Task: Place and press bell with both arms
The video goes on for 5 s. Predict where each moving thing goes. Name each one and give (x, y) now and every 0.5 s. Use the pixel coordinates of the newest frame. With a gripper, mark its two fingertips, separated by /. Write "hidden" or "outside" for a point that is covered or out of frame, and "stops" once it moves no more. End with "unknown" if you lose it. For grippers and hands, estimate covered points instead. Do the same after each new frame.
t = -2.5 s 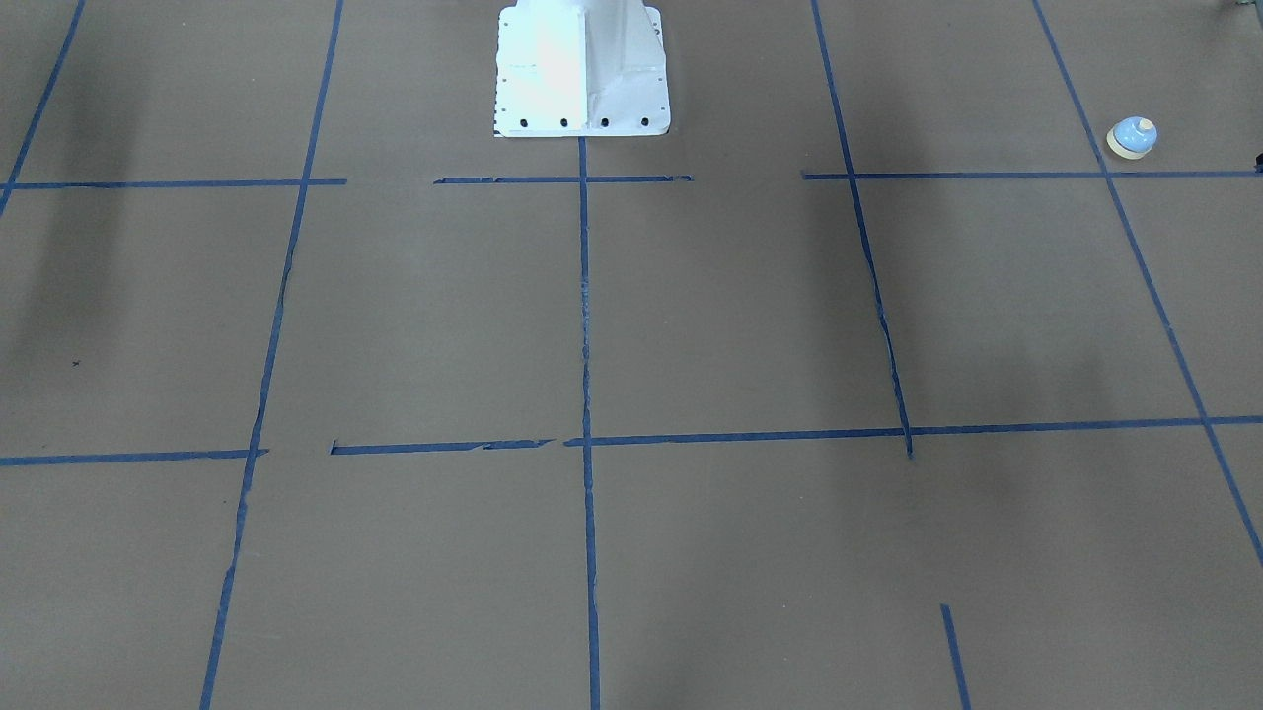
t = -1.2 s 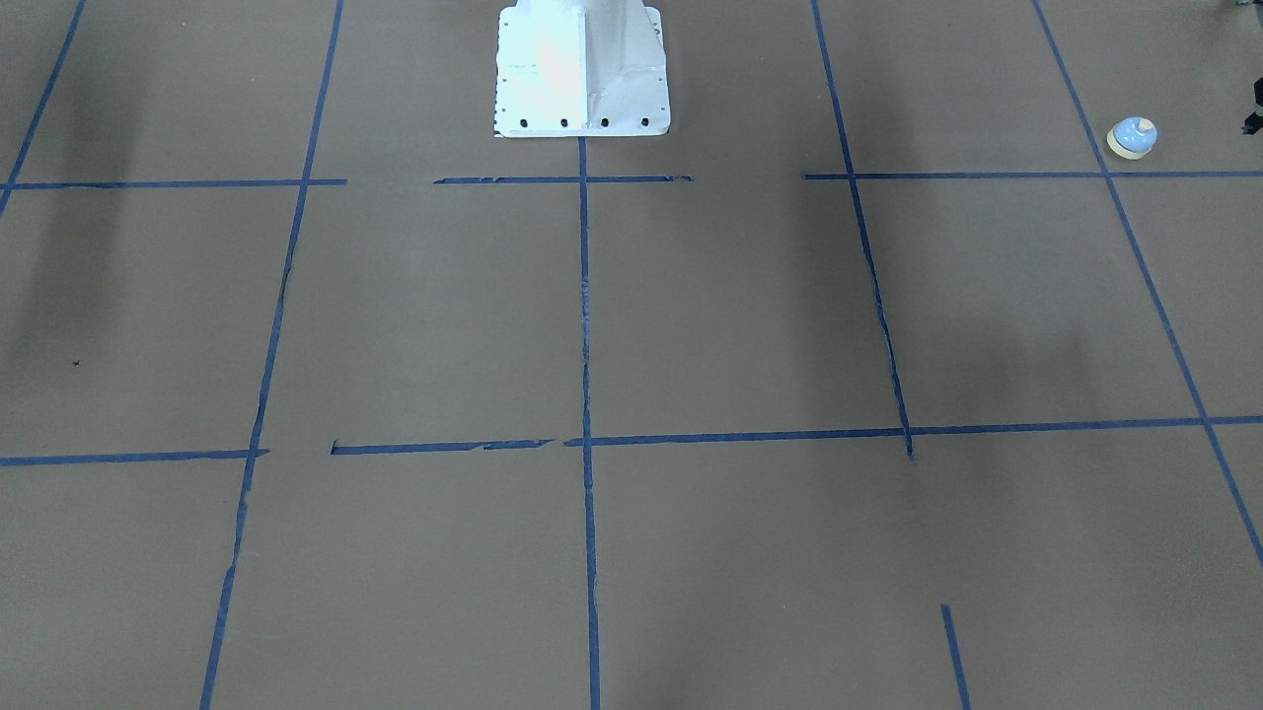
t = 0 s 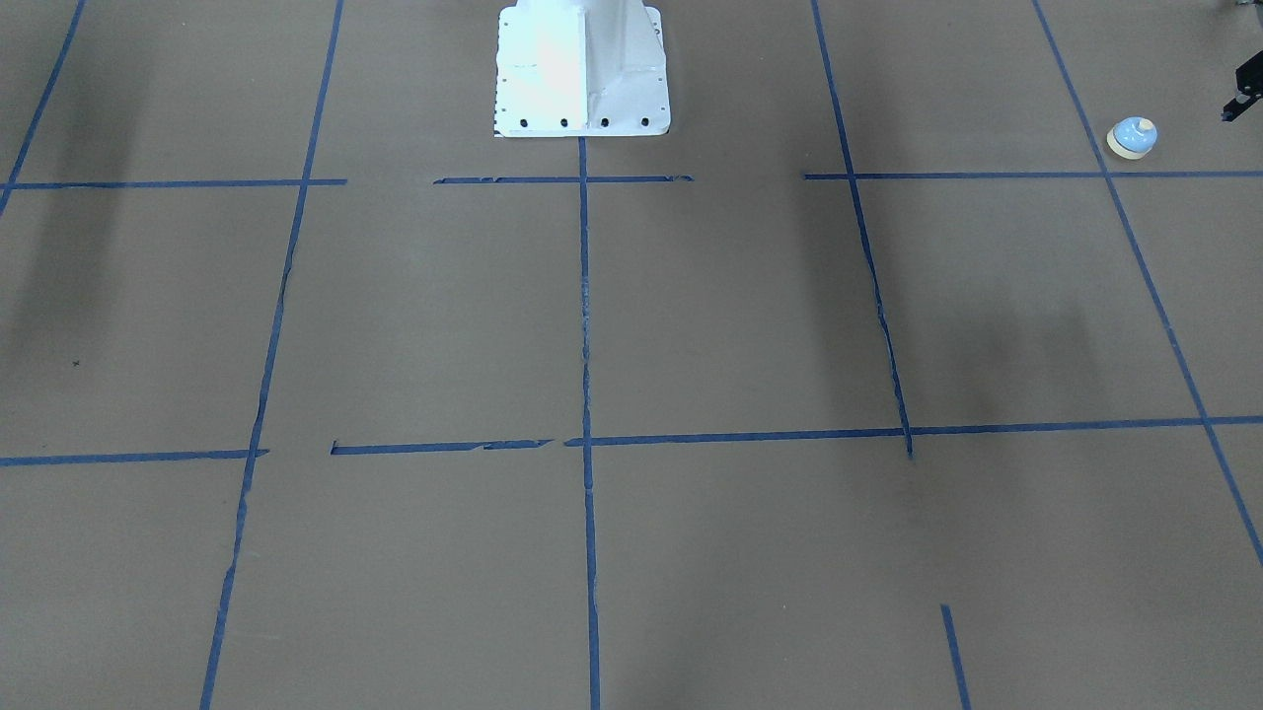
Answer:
small blue bell with white base: (1131, 138) (1131, 138) (1131, 138) (1131, 138) (1131, 138) (1131, 138) (1127, 140) (1105, 151) (1083, 162) (984, 197) (843, 239)
robot's left gripper: outside/(1228, 117) outside/(1208, 130) (1234, 156)/(1174, 152) (1188, 150)/(1133, 140) (1180, 143)/(1127, 130) (1170, 145)/(1117, 129) (1163, 147)/(1111, 130) (1151, 148)/(1110, 133) (1114, 164)/(1078, 149) (1000, 217)/(965, 202) (851, 248)/(815, 236)

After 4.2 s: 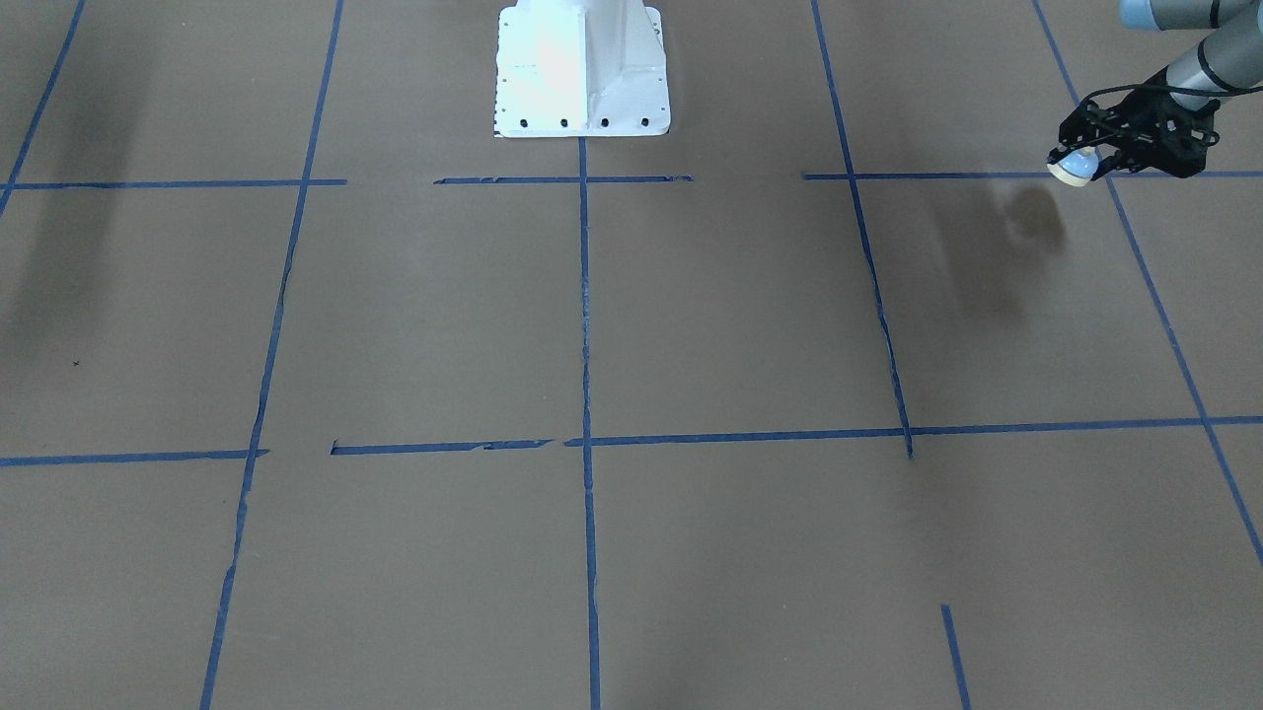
small blue bell with white base: (1076, 166) (938, 213) (794, 250) (647, 280) (612, 310) (582, 339) stops
robot's left gripper: (1085, 178)/(1049, 164) (949, 229)/(915, 215) (802, 256)/(763, 247) (672, 278)/(627, 277) (607, 321)/(561, 329) (599, 333)/(553, 343) (606, 336)/(560, 347) (611, 336)/(566, 347) (616, 330)/(551, 346) (652, 309)/(585, 329) (764, 287)/(697, 300)
robot's right gripper: outside outside outside outside outside outside outside outside outside outside (69, 244)/outside

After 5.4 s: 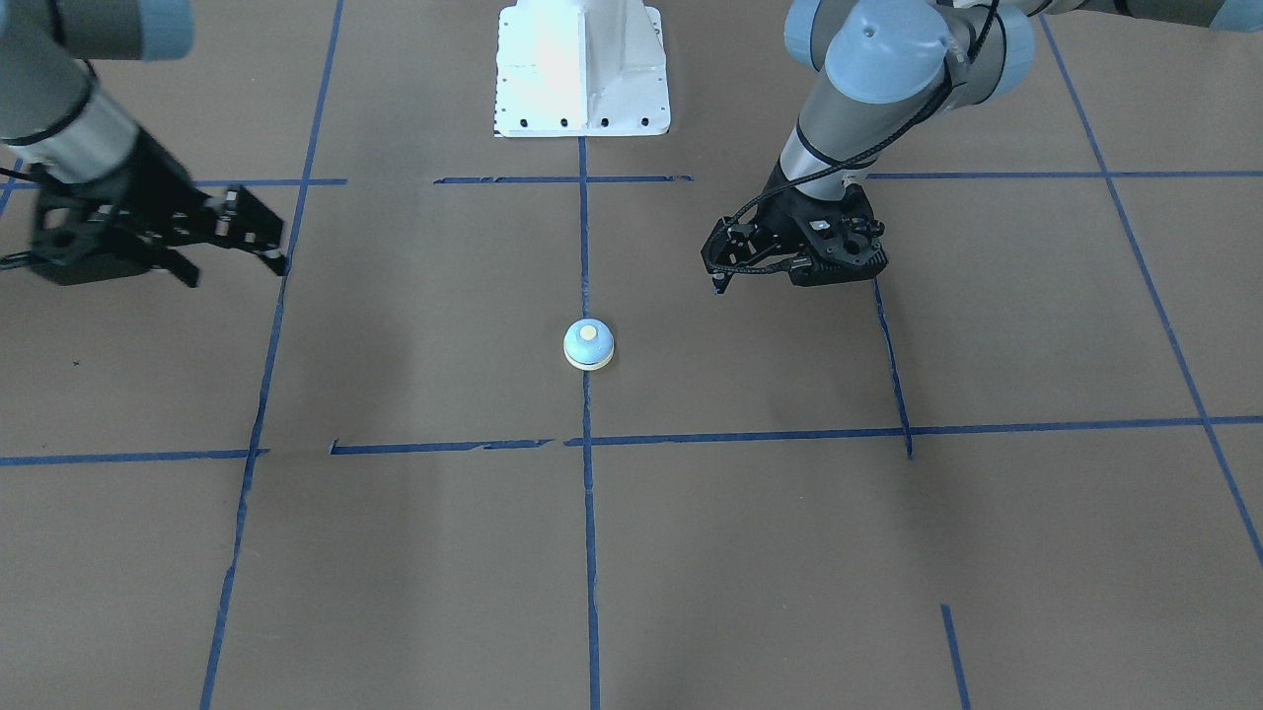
robot's left gripper: (794, 279)/(725, 286) (806, 281)/(738, 289) (795, 274)/(728, 280) (789, 270)/(722, 276) (786, 245)/(718, 246) (789, 236)/(721, 236) (788, 236)/(720, 235) (788, 235)/(720, 235) (789, 236)/(721, 236) (823, 248)/(755, 246) (921, 266)/(850, 258)
robot's right gripper: (353, 277)/(273, 286) (541, 321)/(486, 320) (583, 334)/(583, 334) (587, 339)/(587, 339) (589, 348)/(589, 348) (594, 343)/(594, 343) (591, 344)/(591, 344) (592, 347)/(592, 347) (597, 341)/(597, 341) (479, 300)/(478, 300) (321, 278)/(260, 282)

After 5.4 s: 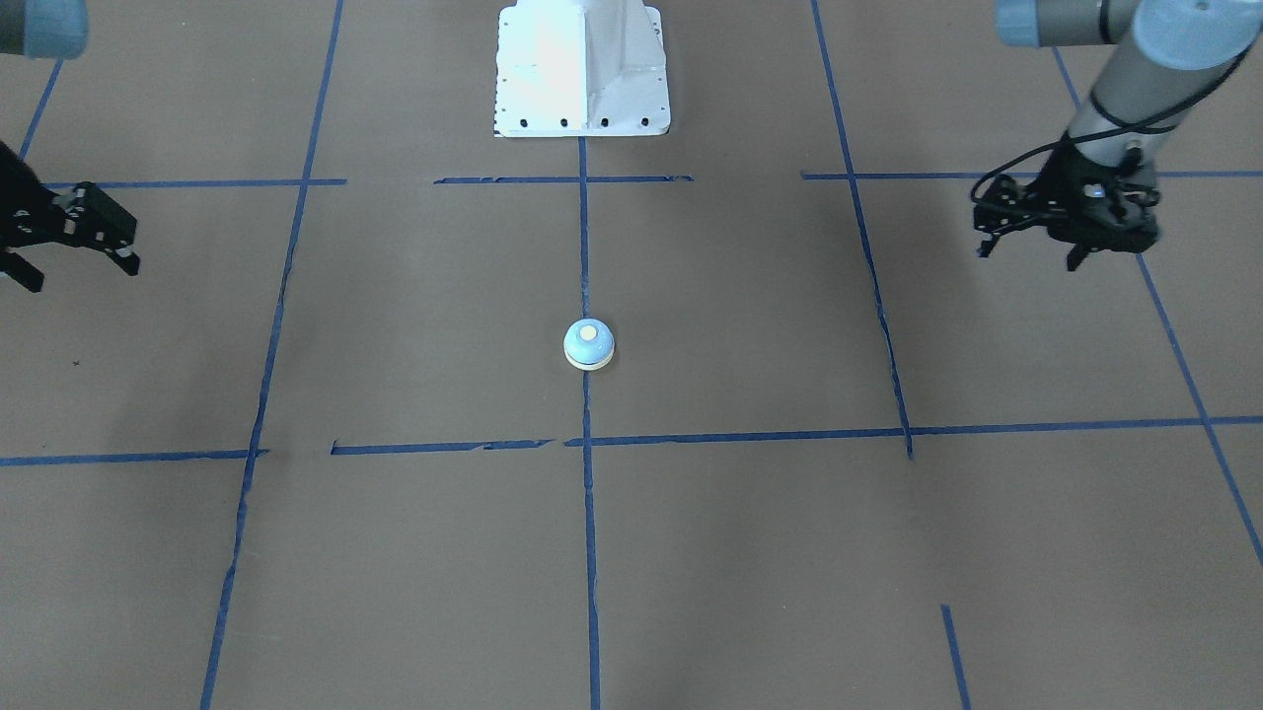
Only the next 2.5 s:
robot's left gripper: (1062, 266)/(984, 253) (1219, 225)/(1139, 206) outside/(1209, 154) outside/(1223, 123) outside/(1231, 134) outside/(1256, 163)
robot's right gripper: (140, 272)/(50, 287) outside outside outside stops

